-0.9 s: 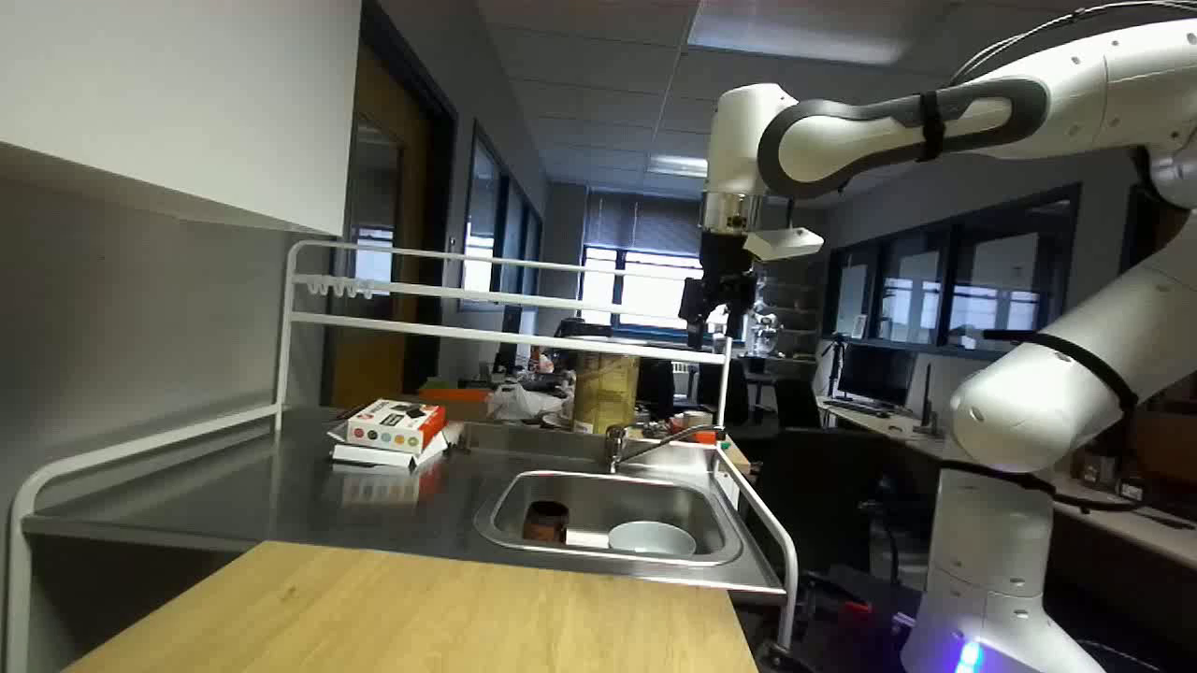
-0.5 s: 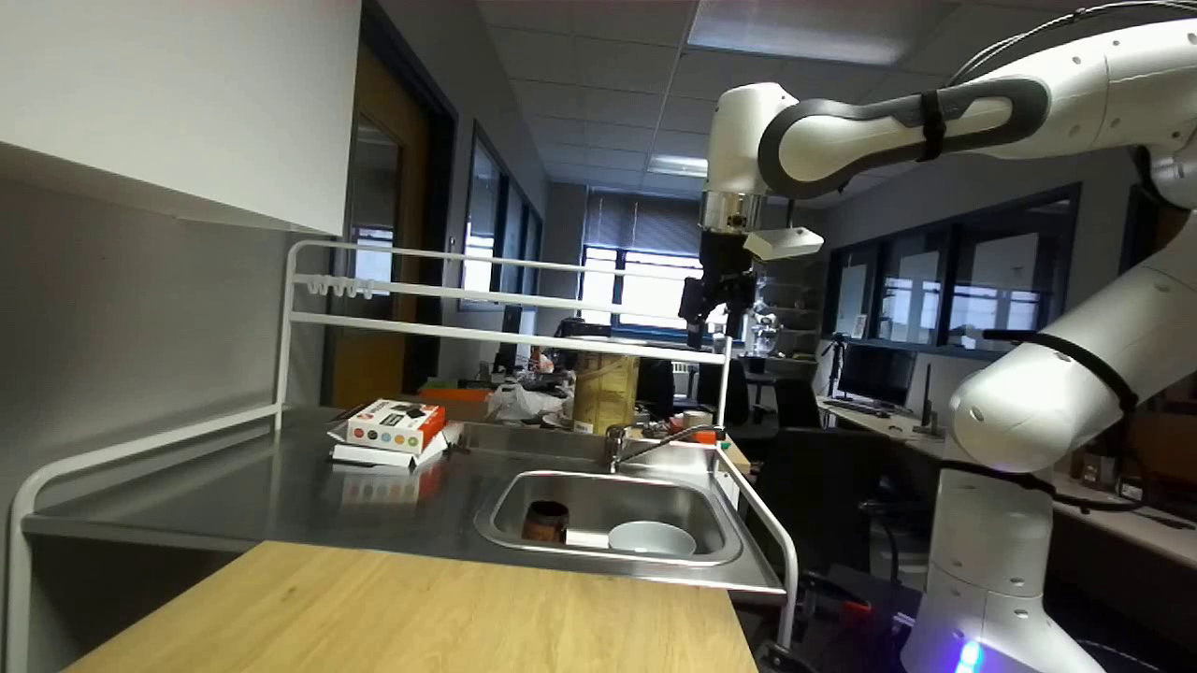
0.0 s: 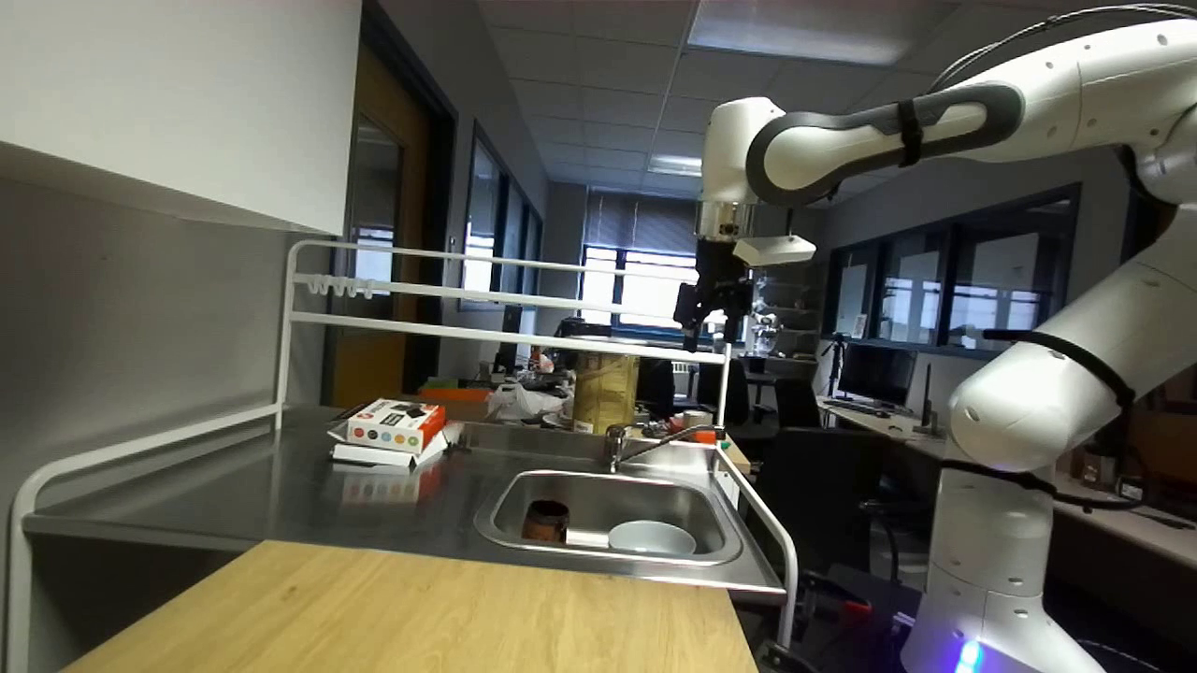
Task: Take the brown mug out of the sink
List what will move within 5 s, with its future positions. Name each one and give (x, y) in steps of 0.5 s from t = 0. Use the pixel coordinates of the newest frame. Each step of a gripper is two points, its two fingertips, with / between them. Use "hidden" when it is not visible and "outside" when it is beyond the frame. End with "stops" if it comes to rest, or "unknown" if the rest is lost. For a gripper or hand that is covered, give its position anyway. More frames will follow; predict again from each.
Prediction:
gripper: (727, 340)/(691, 348) (693, 373)/(654, 377) (643, 405)/(602, 408) (616, 454)/(575, 460) (587, 479)/(545, 484) (579, 491)/(537, 497) (592, 490)/(552, 496) (599, 499)/(559, 505) (596, 498)/(557, 504) (599, 505)/(559, 512) (591, 511)/(560, 517)

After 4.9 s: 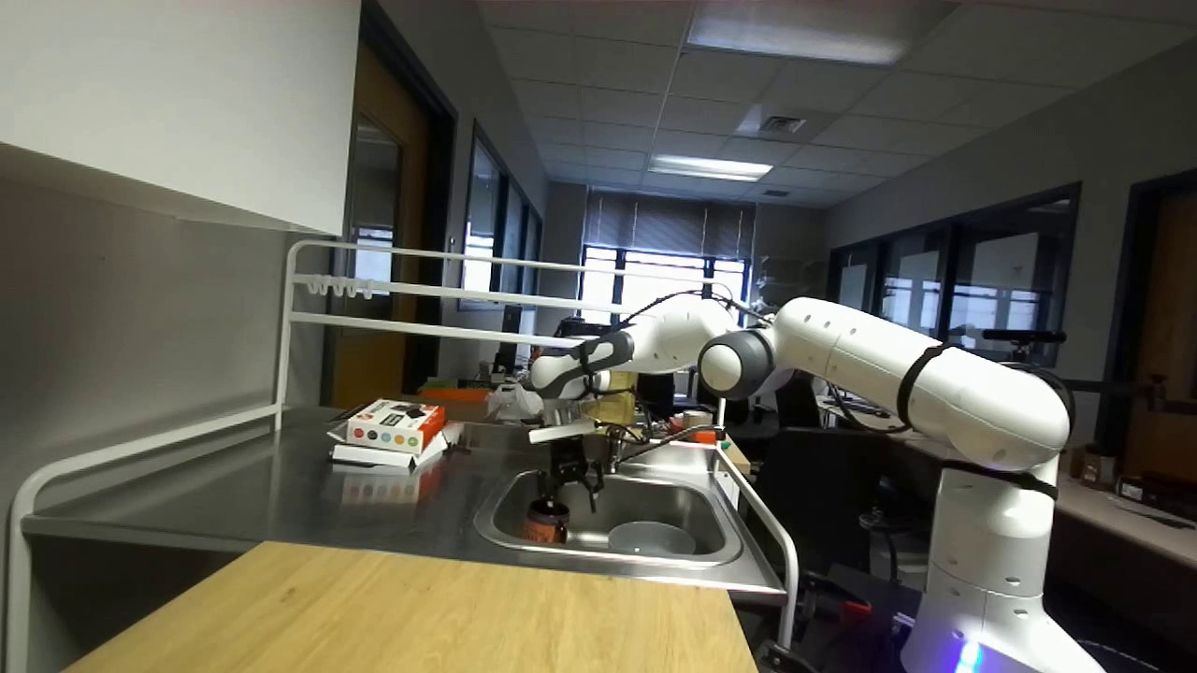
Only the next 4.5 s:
brown mug: (546, 525) (548, 523) (550, 509) (553, 491) (556, 472) (563, 448) (570, 422) (570, 426) (569, 434) (569, 441)
gripper: (593, 510)/(559, 517) (577, 513)/(566, 515) (565, 504)/(561, 504) (562, 492)/(558, 492) (572, 457)/(569, 458) (588, 415)/(584, 415) (588, 405)/(585, 405) (586, 418)/(583, 418) (585, 429)/(582, 428) (588, 431)/(580, 431)

